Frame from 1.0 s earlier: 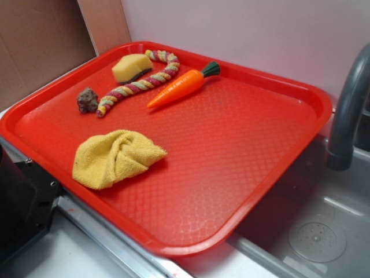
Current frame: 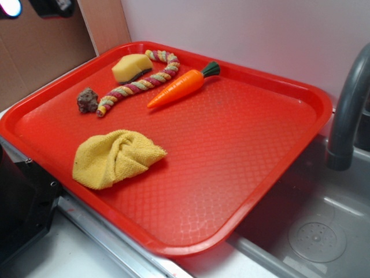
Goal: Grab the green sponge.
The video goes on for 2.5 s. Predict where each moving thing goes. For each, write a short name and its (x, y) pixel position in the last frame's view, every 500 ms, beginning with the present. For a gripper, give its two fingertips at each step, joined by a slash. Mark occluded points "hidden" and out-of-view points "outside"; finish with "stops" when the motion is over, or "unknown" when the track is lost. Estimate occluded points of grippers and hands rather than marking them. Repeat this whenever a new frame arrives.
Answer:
yellow and green sponge: (132, 69) (132, 69) (132, 69) (131, 69) (129, 69) (123, 74)
robot's right gripper: (23, 26)/(65, 26) (78, 40)/(116, 41) (95, 57)/(130, 63) (112, 72)/(142, 78) (123, 78)/(143, 82) (118, 79)/(132, 82)

